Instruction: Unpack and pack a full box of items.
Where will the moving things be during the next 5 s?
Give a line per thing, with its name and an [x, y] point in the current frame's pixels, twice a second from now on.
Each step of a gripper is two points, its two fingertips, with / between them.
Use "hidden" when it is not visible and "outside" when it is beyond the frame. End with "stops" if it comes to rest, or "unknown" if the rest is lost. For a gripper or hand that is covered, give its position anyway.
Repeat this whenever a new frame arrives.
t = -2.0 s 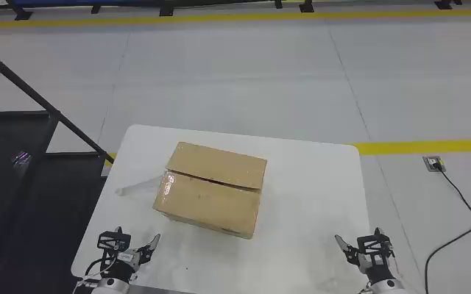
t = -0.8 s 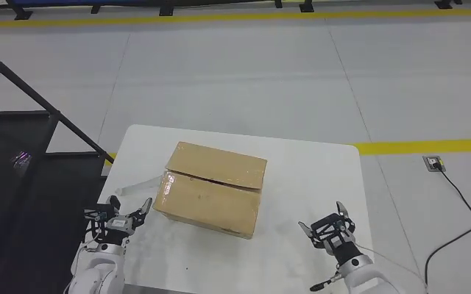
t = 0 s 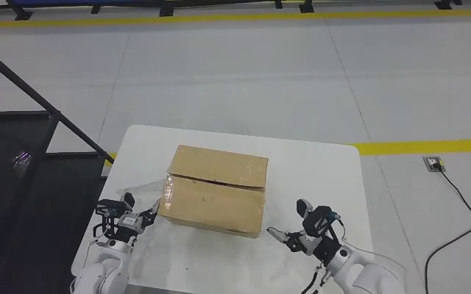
robot's left gripper: [126, 194]/[165, 200] [136, 198]/[174, 208] [133, 199]/[172, 207] [120, 196]/[161, 207] [148, 214]/[179, 249] [151, 218]/[182, 252] [156, 218]/[186, 251] [152, 218]/[184, 250] [151, 220]/[183, 252] [148, 224]/[181, 254] [142, 221]/[176, 252]
robot's right gripper: [266, 232]/[300, 201] [259, 210]/[279, 189] [269, 205]/[275, 184] [281, 259]/[270, 212] outside/[266, 250] [268, 240]/[264, 213] [252, 214]/[252, 208] [249, 171]/[251, 182] [243, 139]/[259, 145] [232, 133]/[257, 139] [223, 134]/[243, 138]

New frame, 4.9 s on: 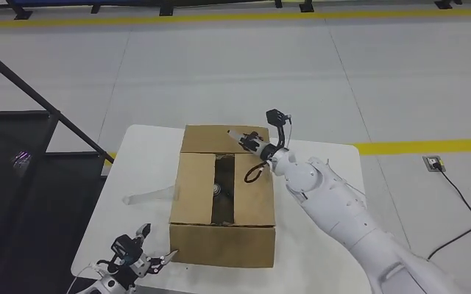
robot's left gripper: [145, 223]/[179, 253] [120, 213]/[160, 239] [121, 218]/[161, 244] [126, 216]/[165, 245] [143, 199]/[183, 228] [118, 192]/[164, 214] [104, 202]/[149, 219] [103, 199]/[148, 215] [91, 184]/[144, 209] [180, 178]/[216, 216] [217, 185]/[243, 215]
robot's right gripper: [228, 131]/[250, 138] [197, 188]/[220, 180] [193, 189]/[215, 191] [185, 179]/[198, 183] [165, 183]/[179, 182] [155, 194]/[169, 186] [187, 226]/[198, 188] [215, 243]/[228, 196] [223, 244]/[241, 195] [256, 244]/[273, 202] [277, 247]/[292, 210]

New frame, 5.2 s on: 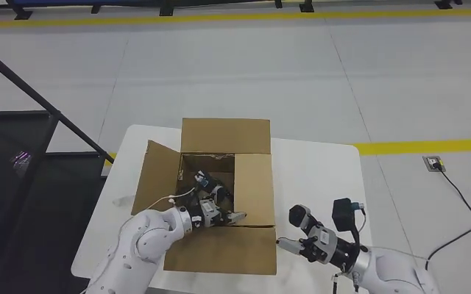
robot's left gripper: [222, 190]/[246, 217] [234, 200]/[254, 222] [243, 196]/[260, 221] [266, 194]/[284, 226] [280, 197]/[302, 230] [284, 197]/[306, 234] [231, 171]/[253, 221] [75, 173]/[99, 208] [47, 191]/[71, 220] stops
robot's right gripper: [277, 245]/[292, 209] [277, 243]/[291, 208] [280, 242]/[293, 207] [313, 241]/[326, 210] [343, 255]/[356, 227] [340, 251]/[357, 219] [292, 236]/[329, 191] [211, 207]/[243, 164] [187, 213]/[216, 178] [196, 206]/[227, 178] [203, 193]/[213, 185]

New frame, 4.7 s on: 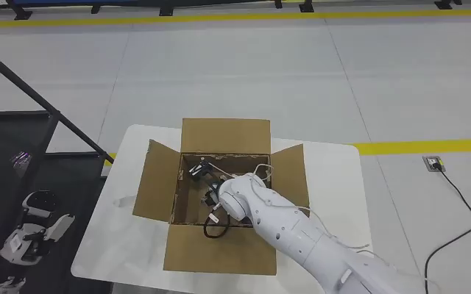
small spray can: [215, 190] hidden hidden hidden [337, 199] [335, 203] stops
robot's left gripper: [47, 191]/[71, 220] [47, 191]/[71, 220] [47, 191]/[71, 220] [47, 191]/[71, 220] [47, 191]/[71, 220] [47, 191]/[71, 220] [47, 191]/[71, 220] [46, 193]/[74, 217] [56, 197]/[89, 219] stops
robot's right gripper: [199, 203]/[226, 180] [199, 190]/[207, 183] [236, 173]/[248, 165] [332, 181]/[344, 179] [334, 195]/[345, 194] [328, 197]/[338, 197] [323, 191]/[359, 191] [267, 180]/[315, 154] [194, 201]/[226, 165] [194, 201]/[226, 169] [210, 204]/[241, 179]

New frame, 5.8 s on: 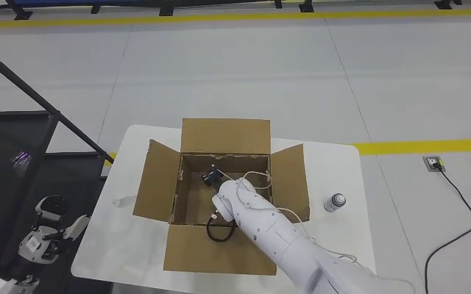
green-handled ratchet wrench: hidden hidden hidden [245, 178] [306, 182] [332, 217] [317, 236] [315, 233] [315, 232] [315, 232] hidden
robot's right gripper: [225, 202]/[239, 192] [227, 195]/[227, 195] [211, 184]/[212, 184] [232, 175]/[232, 175] [310, 184]/[311, 184] [328, 225]/[329, 225] [313, 234]/[314, 234] [312, 235]/[313, 235] [306, 233]/[321, 232] [310, 221]/[332, 221] [284, 182]/[338, 173]

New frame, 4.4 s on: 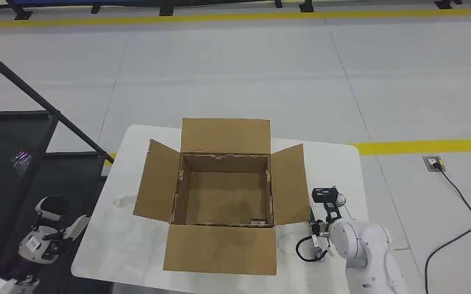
robot's left gripper: [56, 197]/[89, 219] [56, 197]/[89, 219] [39, 198]/[71, 218] [39, 198]/[71, 218] [39, 198]/[71, 218] [39, 198]/[71, 218] [39, 198]/[71, 218] [39, 198]/[71, 218] [39, 198]/[72, 217] [47, 196]/[83, 214] [51, 197]/[88, 214]
robot's right gripper: [308, 225]/[329, 225] [294, 190]/[345, 185] [227, 174]/[272, 140] [221, 198]/[245, 160] [222, 200]/[247, 164] [232, 219]/[247, 180] [240, 232]/[250, 192] [245, 236]/[256, 196] [246, 236]/[257, 196] [245, 238]/[254, 199] [244, 231]/[258, 195]

